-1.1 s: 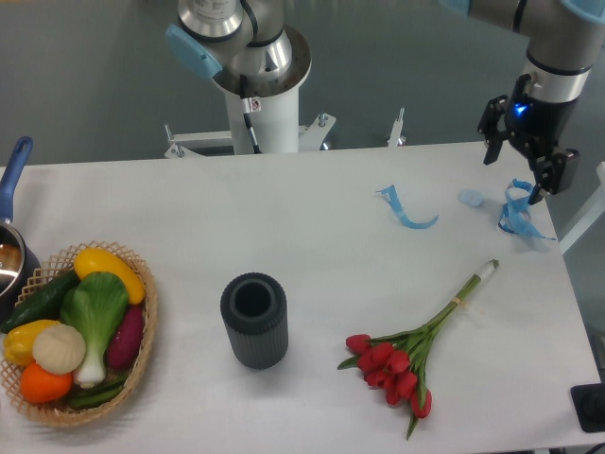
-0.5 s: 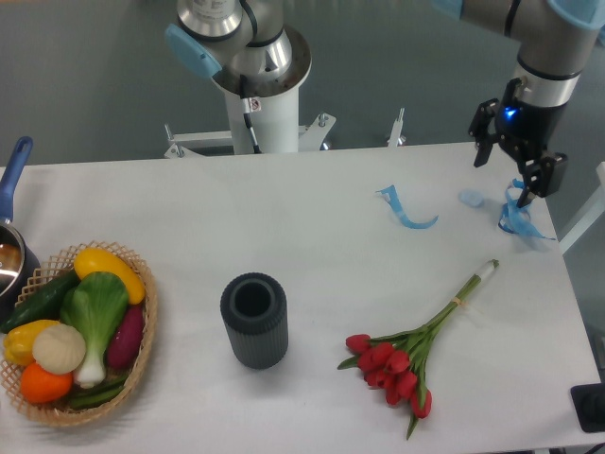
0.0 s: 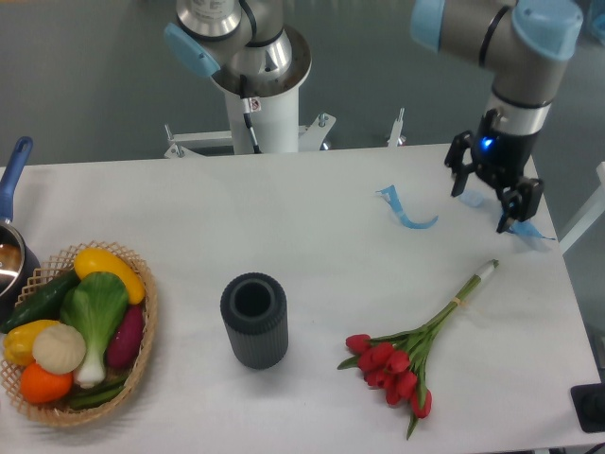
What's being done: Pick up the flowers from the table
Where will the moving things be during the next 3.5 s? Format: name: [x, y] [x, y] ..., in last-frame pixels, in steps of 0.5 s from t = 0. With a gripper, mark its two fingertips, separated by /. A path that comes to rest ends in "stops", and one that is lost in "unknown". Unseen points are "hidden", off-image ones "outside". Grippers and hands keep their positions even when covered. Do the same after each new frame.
red tulip bouquet: [414, 350] [414, 350] [414, 350] [414, 350] [414, 350] [413, 348] [412, 340] [417, 332]
gripper: [502, 227]/[459, 195] [482, 280]/[437, 248] [466, 319]/[422, 287] [457, 325]/[415, 293] [449, 333]/[409, 301] [442, 331]/[417, 311] [432, 320]/[427, 317] [434, 301]/[428, 298]

